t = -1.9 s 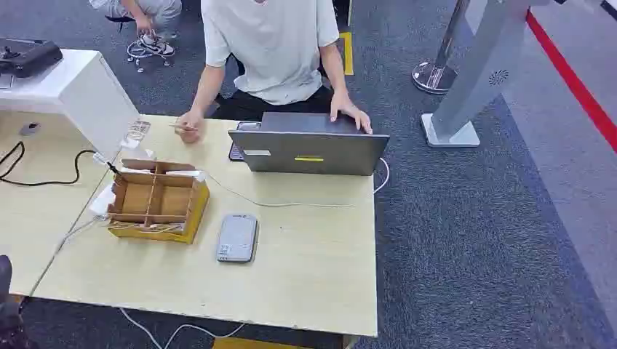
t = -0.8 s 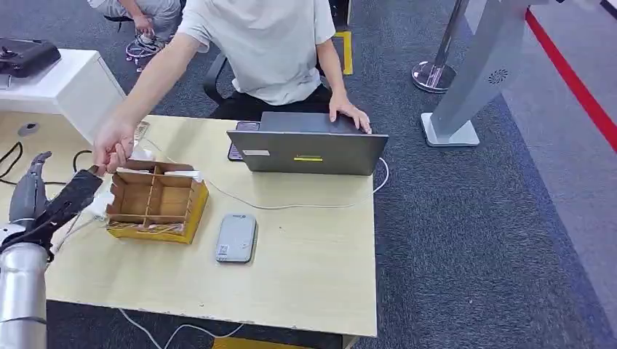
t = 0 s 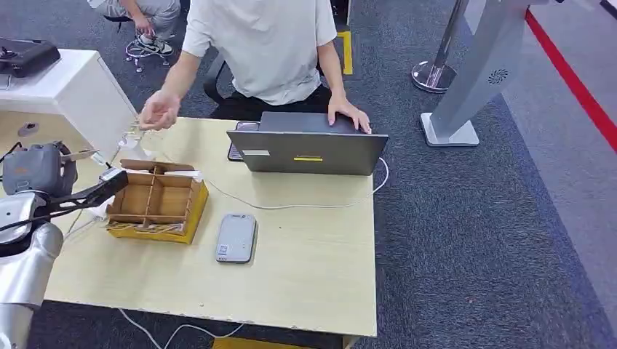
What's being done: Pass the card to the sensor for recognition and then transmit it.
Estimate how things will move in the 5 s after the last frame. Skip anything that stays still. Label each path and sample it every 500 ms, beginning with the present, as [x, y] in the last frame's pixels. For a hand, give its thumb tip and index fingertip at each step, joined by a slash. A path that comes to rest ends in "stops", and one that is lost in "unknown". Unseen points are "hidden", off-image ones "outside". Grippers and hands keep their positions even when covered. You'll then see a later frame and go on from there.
yellow printed card: [79, 155] [77, 156] [200, 193] [236, 214] [229, 222] [229, 230] [229, 226] [165, 155] [143, 113] [189, 118] [197, 130]
robot hand: [70, 157]/[64, 147] [73, 157]/[66, 145] [190, 191]/[192, 179] [225, 213]/[229, 201] [221, 221]/[224, 206] [222, 229]/[224, 217] [223, 227]/[226, 211] [152, 162]/[154, 145] [122, 120]/[113, 98] [145, 154]/[123, 96] [197, 241]/[195, 190]
human hand on the left: [143, 121]/[141, 128] [214, 121]/[208, 125] [218, 121]/[211, 125] [220, 121]/[212, 125] [220, 121]/[212, 125] [220, 121]/[212, 125] [219, 121]/[212, 125] [173, 143]/[186, 153] [131, 106]/[124, 105] [178, 118]/[180, 123] [189, 126]/[182, 128]

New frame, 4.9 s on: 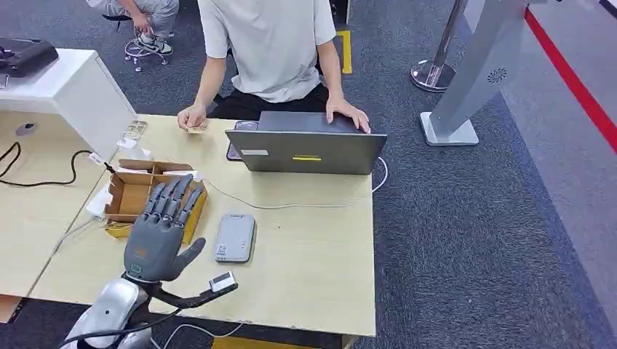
robot hand: [202, 240]/[201, 189] [176, 246]/[172, 193] [144, 250]/[134, 195] [126, 249]/[111, 195] [116, 246]/[95, 193] [126, 240]/[106, 186] [141, 242]/[124, 189] [147, 243]/[132, 190] [154, 244]/[140, 192] [153, 236]/[145, 204] [150, 227]/[147, 215]
human hand on the right: [330, 121]/[357, 127] [291, 109]/[303, 115] [257, 95]/[258, 103] stops

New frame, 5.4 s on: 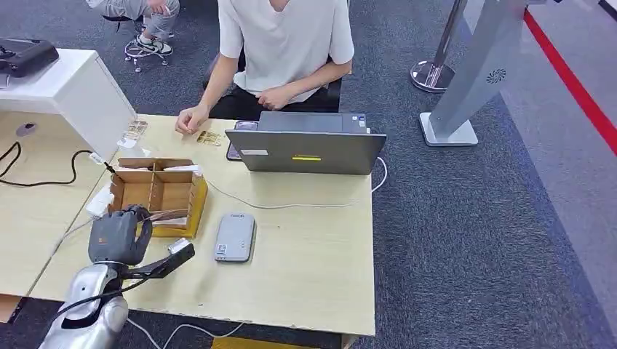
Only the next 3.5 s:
yellow printed card: [165, 215] [167, 178] [142, 119] [149, 125] [156, 131] [159, 154] [160, 187] [160, 220]
robot hand: [149, 222]/[146, 211] [156, 186]/[153, 175] [131, 124]/[127, 111] outside outside outside outside outside
human hand on the left: [189, 129]/[183, 133] [159, 143]/[179, 153] [137, 115]/[135, 121] [140, 121]/[135, 128] [143, 128]/[136, 134] [141, 157]/[127, 167] [134, 202]/[113, 219] [128, 247]/[99, 270]

